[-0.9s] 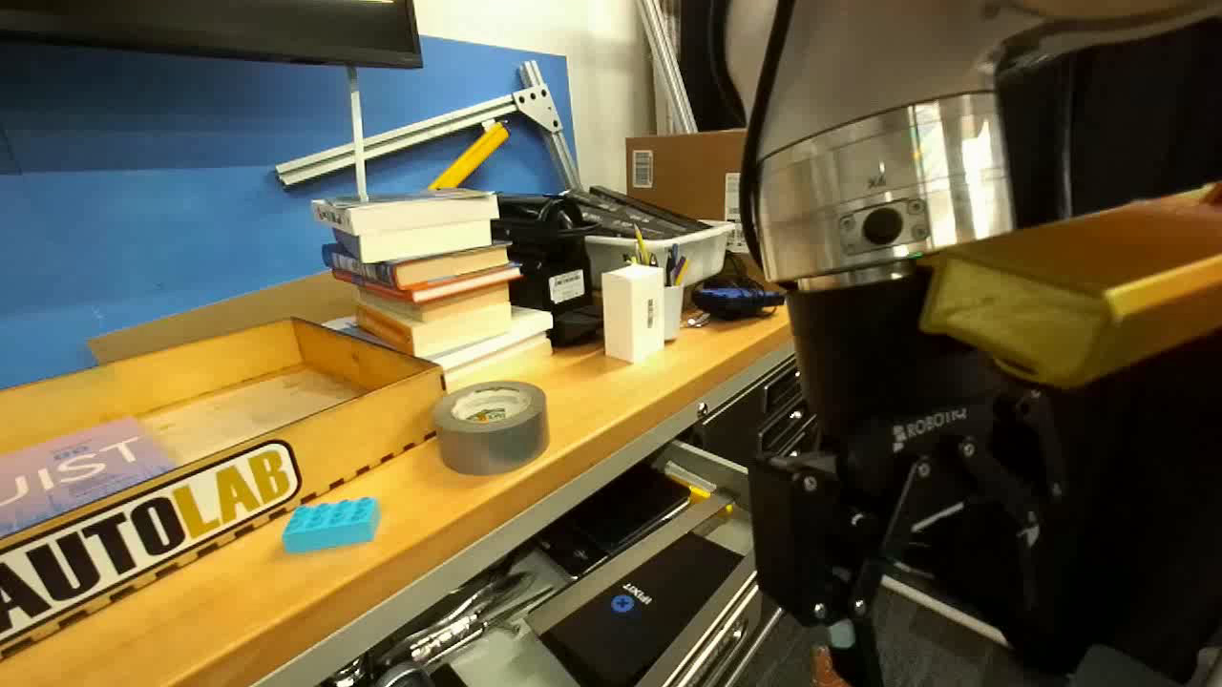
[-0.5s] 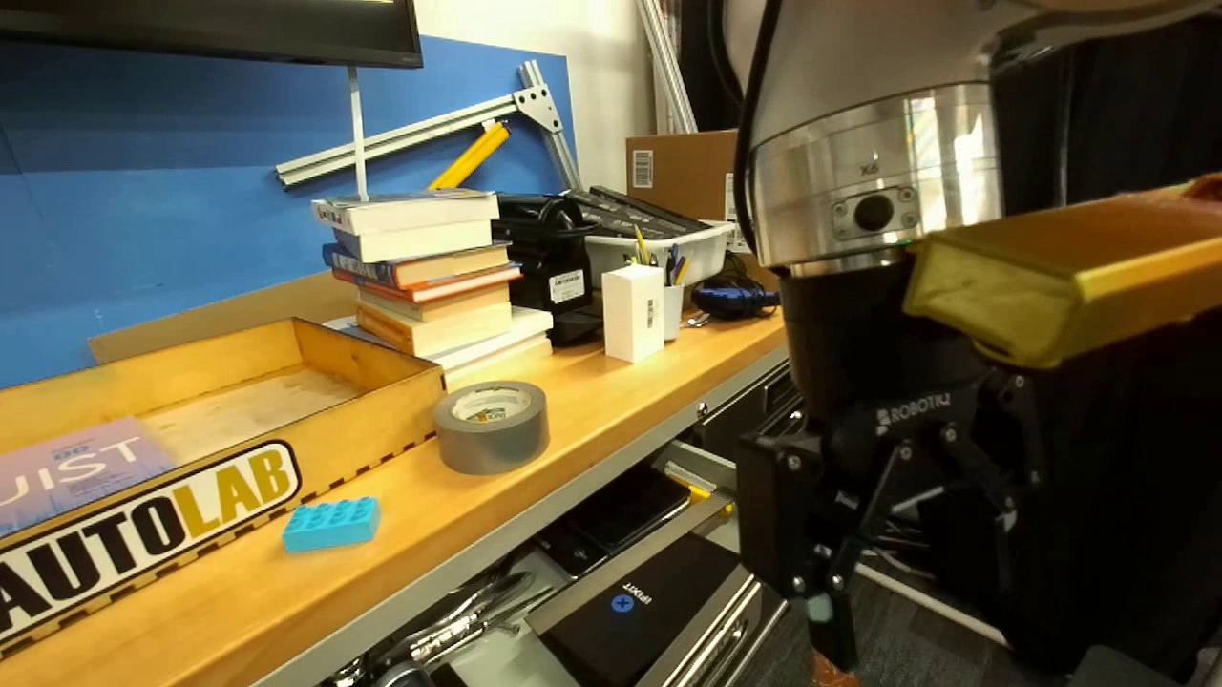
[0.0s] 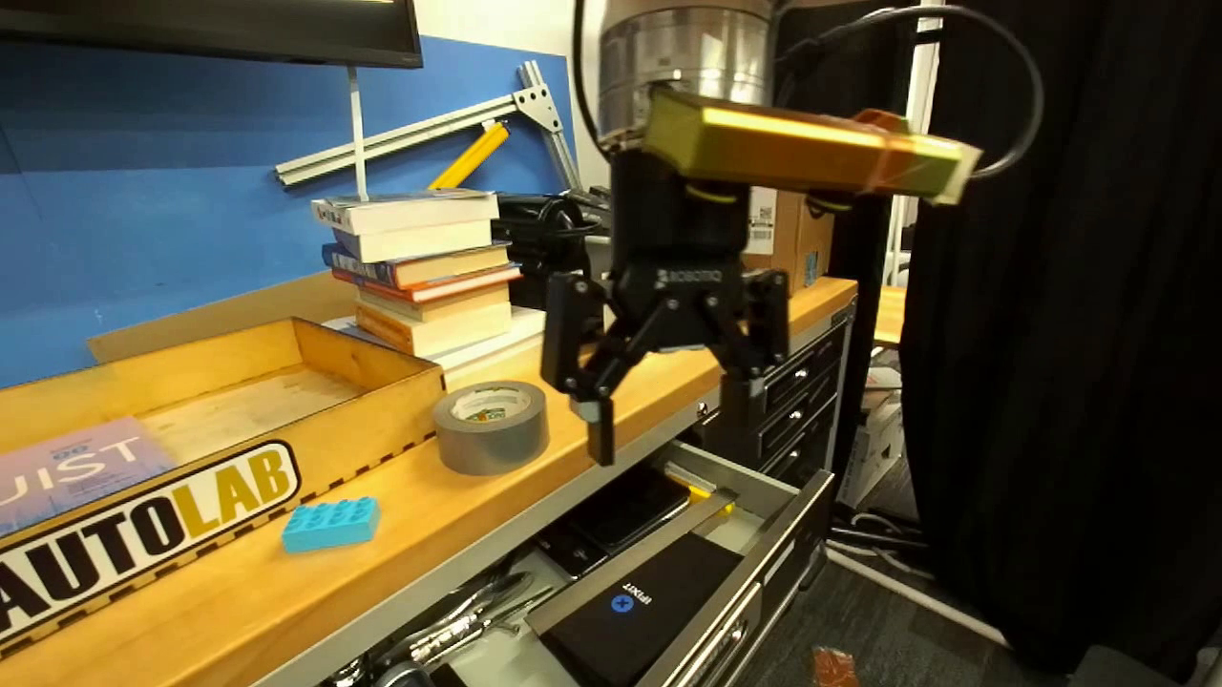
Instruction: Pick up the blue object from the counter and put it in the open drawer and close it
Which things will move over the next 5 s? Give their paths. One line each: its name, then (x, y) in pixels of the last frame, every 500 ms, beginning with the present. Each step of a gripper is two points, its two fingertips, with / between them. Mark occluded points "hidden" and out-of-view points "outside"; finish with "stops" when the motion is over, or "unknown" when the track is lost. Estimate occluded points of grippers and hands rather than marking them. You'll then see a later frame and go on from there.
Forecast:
blue toy brick: (330, 525) (330, 525) (330, 525) (328, 524) (329, 526) (355, 538) (463, 611) (560, 679) (561, 679) (552, 675) (523, 660)
metal tool drawer with black front: (615, 592) (615, 592) (615, 592) (615, 592) (615, 592) (615, 592) (615, 592) (615, 592) (615, 592) (608, 589) (588, 580)
gripper: (730, 432)/(610, 459) (570, 450)/(463, 498) (445, 482)/(341, 541) (386, 501)/(274, 563) (377, 486)/(271, 542) (361, 506)/(298, 536) (385, 546)/(382, 548) (508, 553)/(482, 566) (720, 595)/(635, 633) (823, 677)/outside (768, 678)/outside

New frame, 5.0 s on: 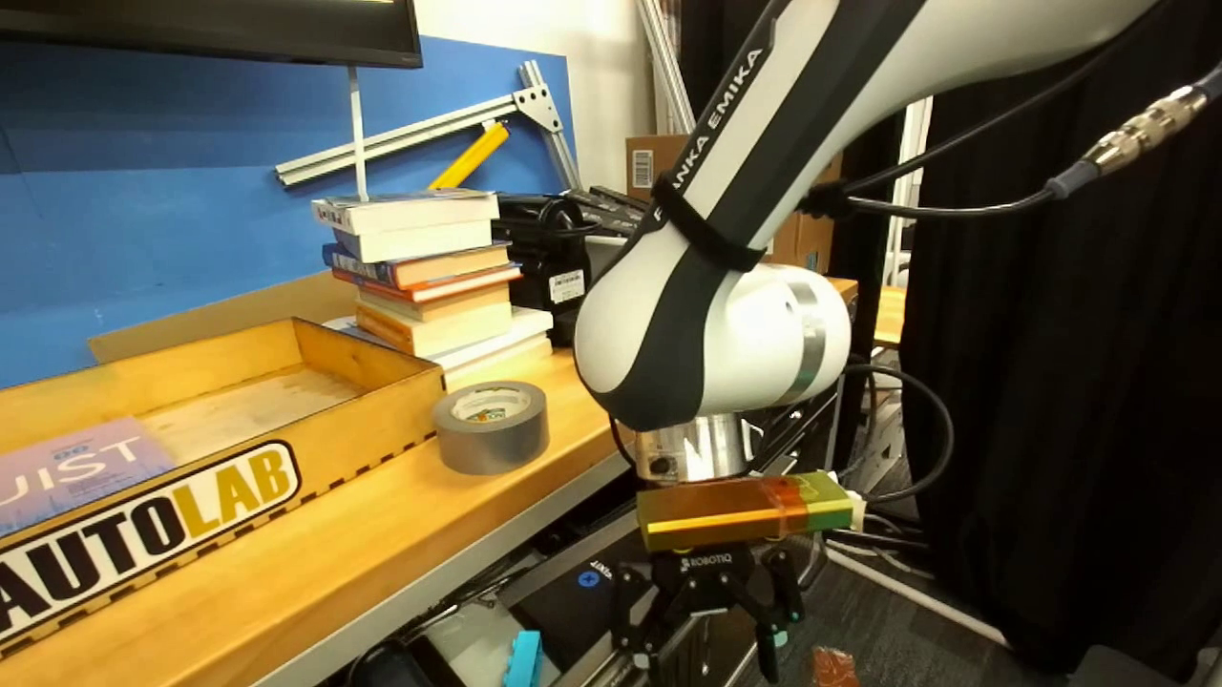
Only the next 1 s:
blue toy brick: (523, 660) (468, 616) hidden
metal tool drawer with black front: (588, 580) (552, 569) (534, 562)
gripper: (768, 678)/outside (688, 621)/(597, 618) (672, 564)/(592, 551)

